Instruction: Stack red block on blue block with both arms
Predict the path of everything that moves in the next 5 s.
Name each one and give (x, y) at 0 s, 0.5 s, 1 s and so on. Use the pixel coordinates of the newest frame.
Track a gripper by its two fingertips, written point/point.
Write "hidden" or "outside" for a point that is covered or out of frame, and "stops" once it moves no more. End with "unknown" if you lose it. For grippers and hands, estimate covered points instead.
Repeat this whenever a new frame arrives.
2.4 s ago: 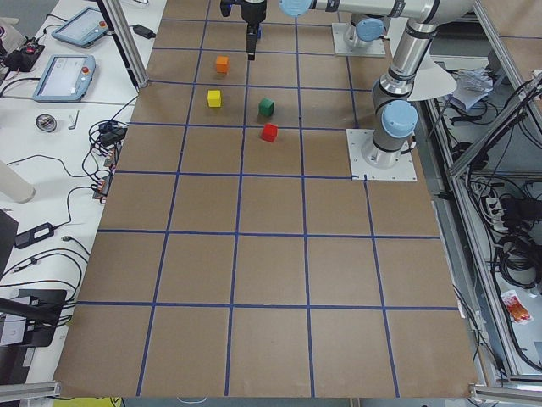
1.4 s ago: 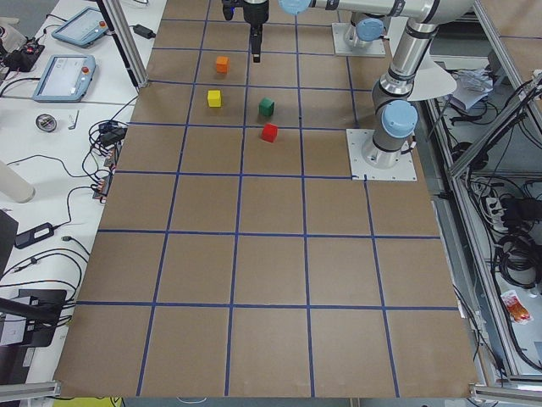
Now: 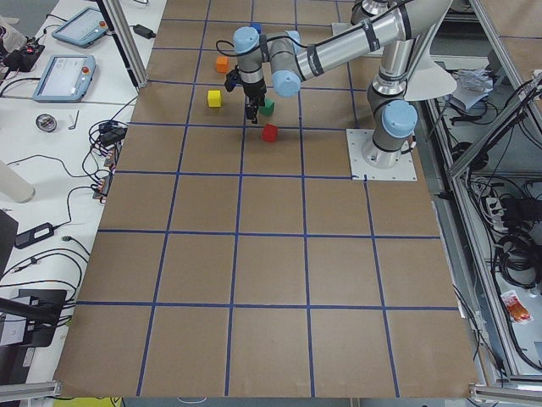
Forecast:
red block: (269, 133) (269, 133) (269, 133) (264, 127) (256, 119) (242, 88) (241, 81) stops
robot's left gripper: (256, 126)/(263, 111) (264, 139)/(271, 124) (266, 142)/(273, 127) (267, 140)/(272, 131) (256, 128)/(259, 119) (241, 95)/(243, 86) (241, 82)/(242, 74) (246, 86)/(246, 79) (241, 84)/(242, 74) (235, 77)/(238, 63) (241, 71)/(246, 55)

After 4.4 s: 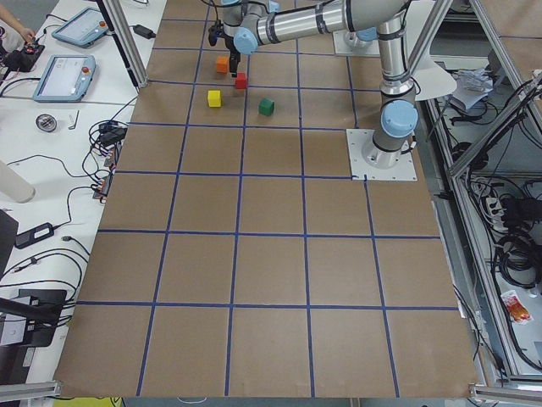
robot's left gripper: (236, 78)/(239, 64) (238, 72)/(243, 56) (250, 60)/(254, 44) (246, 58)/(250, 42) stops
robot's right gripper: outside outside (258, 4)/outside (249, 29)/(254, 19) (243, 48)/(246, 37) (243, 60)/(245, 49) (243, 77)/(244, 66) (243, 84)/(244, 72) (241, 85)/(242, 76) (240, 73)/(241, 67) (245, 41)/(247, 35)

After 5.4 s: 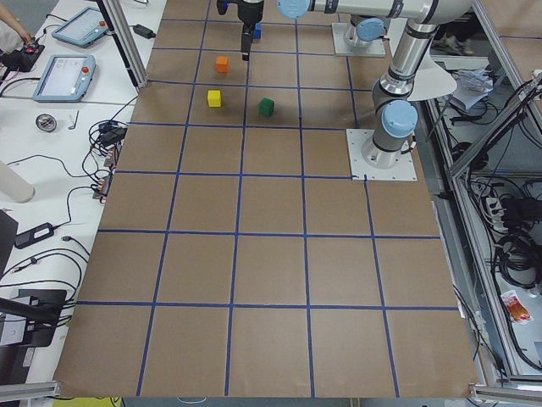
robot's right gripper: (252, 20)/(254, 14) (254, 13)/(255, 8) (257, 15)/(257, 9) (259, 19)/(258, 14) (260, 23)/(259, 17) (259, 24)/(259, 18) (259, 24)/(259, 19) (258, 24)/(260, 16) (254, 7)/outside outside outside

